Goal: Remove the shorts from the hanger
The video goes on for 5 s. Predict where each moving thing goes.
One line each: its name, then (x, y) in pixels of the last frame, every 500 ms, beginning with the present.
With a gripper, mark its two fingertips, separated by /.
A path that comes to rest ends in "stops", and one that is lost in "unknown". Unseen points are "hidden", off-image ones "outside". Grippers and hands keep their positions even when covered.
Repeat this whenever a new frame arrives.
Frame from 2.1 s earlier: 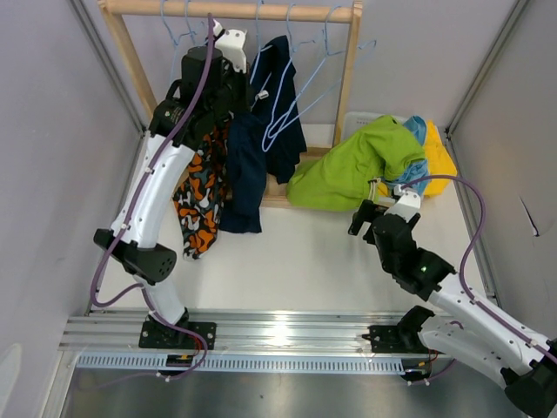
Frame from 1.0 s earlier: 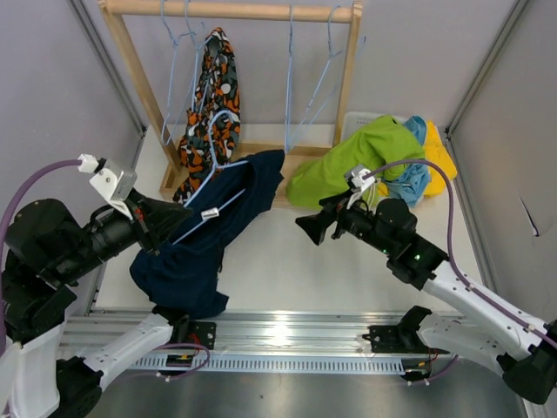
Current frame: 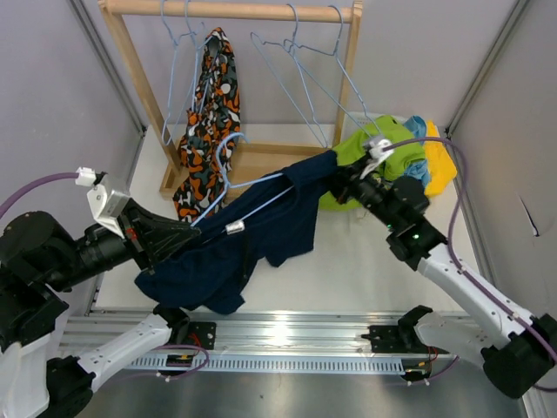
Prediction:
navy blue shorts: (240, 235) (291, 217) (322, 219) (353, 232) (362, 216) (386, 145) (395, 149) (390, 183) (390, 192) stops
light blue wire hanger: (235, 193) (236, 190) (151, 231) (247, 184) (264, 234) (264, 238) (264, 238) (264, 238) (261, 235) (251, 214) (232, 179)
lime green shorts: (355, 165) (355, 165) (355, 165) (355, 165) (355, 165) (355, 165) (353, 168) (349, 174) (346, 177) (346, 174) (346, 172)
robot's left gripper: (200, 227)/(200, 227) (212, 216)/(212, 216) (187, 205)/(187, 205) (221, 201)/(221, 201) (205, 192)/(205, 192) (221, 226)/(233, 230) (223, 218)/(248, 225) (219, 224)/(240, 230) (231, 236)/(246, 242) (238, 243)/(238, 243) (213, 197)/(213, 197)
robot's right gripper: (320, 169)/(320, 168) (377, 154)/(377, 154) (385, 161)/(385, 161) (364, 196)/(364, 196) (381, 166)/(382, 165) (434, 33)/(435, 33) (437, 54)/(440, 55) (420, 153)/(425, 157) (451, 149)/(456, 155) (455, 157)/(460, 162) (460, 156)/(466, 161)

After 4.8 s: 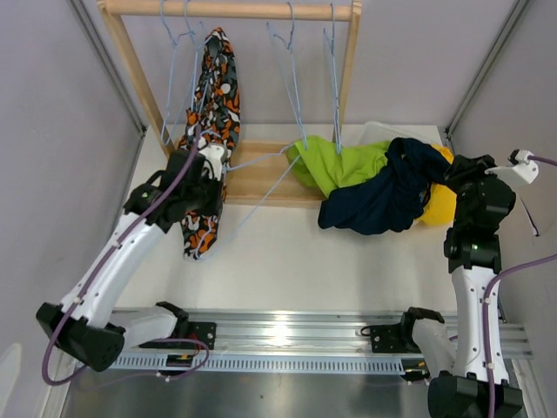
light blue wire hanger: (240, 190) (214, 154) (216, 87) (240, 76) (253, 74) (247, 77) (243, 77) (256, 77) (241, 77) (261, 74) (253, 76)
robot's left gripper: (221, 206)/(221, 206) (195, 171)/(195, 171) (201, 102)/(201, 102) (230, 79)/(230, 79) (248, 68)/(248, 68) (254, 85)/(254, 85) (236, 93)/(256, 97) (200, 85)/(239, 93) (172, 80)/(209, 82) (179, 81)/(212, 82) (202, 85)/(202, 85)
robot's right gripper: (460, 156)/(466, 161) (458, 161)/(464, 166) (446, 173)/(452, 177) (441, 182)/(446, 186) (436, 188)/(441, 191) (436, 189)/(441, 193) (435, 192)/(441, 196) (432, 193)/(438, 197) (431, 194)/(437, 198) (429, 199)/(434, 203) (426, 203)/(431, 207)

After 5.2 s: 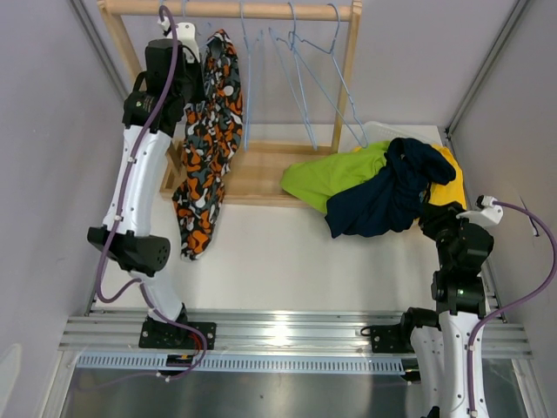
orange camouflage shorts: (209, 145) (185, 158) (198, 182) (212, 221) (230, 236) (250, 244) (254, 233) (279, 224) (266, 233) (258, 230) (254, 236)
light blue wire hanger: (249, 77) (230, 74) (242, 74) (241, 74) (231, 75) (230, 76) (244, 74) stops
light blue wire hanger: (198, 75) (159, 90) (193, 130) (229, 191) (232, 194) (226, 181) (226, 178) (241, 176) (244, 166) (234, 123) (186, 110)
wooden clothes rack: (239, 106) (225, 110) stops
robot's left gripper: (200, 85)/(200, 85) (164, 110)/(164, 110) (188, 139)/(188, 139) (225, 234)/(225, 234) (210, 204)/(210, 204) (216, 213)/(216, 213) (209, 213)/(209, 213) (208, 215)/(208, 215) (212, 202)/(212, 202) (212, 164)/(212, 164) (178, 152)/(178, 152)
robot's right gripper: (426, 203)/(431, 207) (429, 197)/(435, 200) (417, 192)/(428, 195) (353, 209)/(372, 193) (328, 213)/(347, 191) (312, 187)/(333, 167) (326, 171)/(326, 171) (369, 153)/(369, 153) (355, 172)/(355, 172) (346, 187)/(346, 187) (345, 184)/(345, 184)

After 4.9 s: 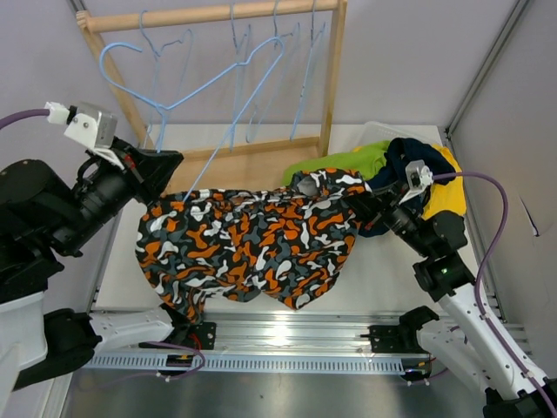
orange camouflage shorts: (247, 242) (276, 218) (289, 243) (357, 115) (364, 140) (365, 145) stops
light blue wire hanger: (197, 108) (150, 117) (163, 108) (177, 136) (198, 148) (175, 118) (198, 79) (208, 64) (209, 67) (209, 70) (212, 71)
robot's left gripper: (183, 152)/(183, 152) (153, 164)/(153, 164) (180, 133)/(180, 133) (173, 169)/(173, 169) (199, 172)/(199, 172) (173, 141)/(173, 141) (204, 84)/(204, 84) (210, 57)/(210, 57) (213, 76)/(213, 76) (201, 113)/(220, 112) (180, 157)/(217, 162)
robot's right gripper: (344, 191)/(344, 191) (361, 145)/(361, 145) (302, 187)/(302, 187) outside (370, 123)/(395, 129) (366, 159)/(395, 163) (371, 182)/(400, 185) (365, 198)/(393, 199) (363, 199)/(390, 200) (360, 201)/(386, 202) (369, 185)/(398, 186)

